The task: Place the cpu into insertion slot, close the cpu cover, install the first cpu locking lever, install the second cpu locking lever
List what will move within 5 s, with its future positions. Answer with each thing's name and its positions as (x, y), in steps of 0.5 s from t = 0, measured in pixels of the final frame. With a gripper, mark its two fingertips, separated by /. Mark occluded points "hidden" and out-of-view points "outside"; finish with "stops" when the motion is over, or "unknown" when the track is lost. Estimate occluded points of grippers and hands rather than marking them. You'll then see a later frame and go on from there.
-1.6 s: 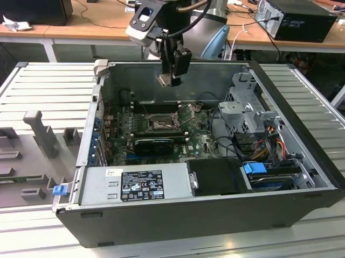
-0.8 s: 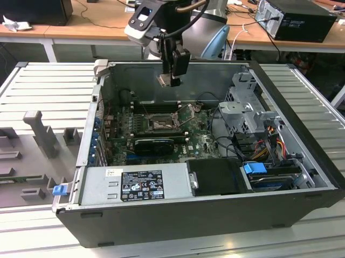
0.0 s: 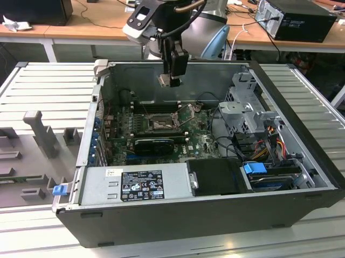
silver CPU chip: (170, 80) (170, 80) (170, 81) (170, 81) (171, 81) (171, 82) (170, 84) (170, 87) (170, 90) (170, 92) (170, 93)
gripper: (174, 88)/(169, 77) (174, 88)/(169, 77) (174, 88)/(169, 77) (173, 88)/(170, 77) (173, 89)/(170, 77) (172, 89)/(171, 78) (172, 92)/(171, 81) (171, 95)/(171, 84) (171, 97)/(171, 85) (171, 99)/(170, 88) (171, 101)/(170, 89)

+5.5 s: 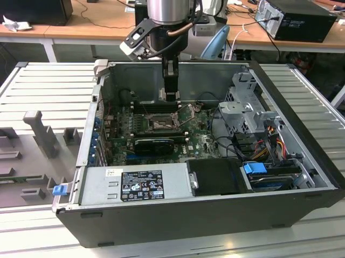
silver CPU chip: (169, 95) (169, 97) (169, 99) (169, 101) (169, 103) (168, 105) (168, 107) (168, 109) (167, 112) (167, 114) (166, 116)
gripper: (171, 102)/(170, 91) (170, 104)/(170, 93) (170, 106)/(170, 95) (170, 107)/(170, 96) (170, 108)/(169, 97) (170, 111)/(169, 99) (170, 114)/(169, 103) (169, 117)/(169, 106) (169, 120)/(168, 108) (168, 123)/(166, 112) (168, 124)/(166, 112)

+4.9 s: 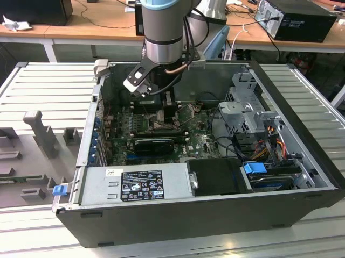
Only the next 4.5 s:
gripper: (168, 123)/(166, 112) (165, 124)/(164, 113) (165, 126)/(163, 116) (164, 127)/(163, 116) (164, 127)/(162, 117) (164, 128)/(162, 118) (164, 129)/(162, 118) (164, 129)/(162, 118) (164, 129)/(162, 116) (164, 125)/(163, 118)

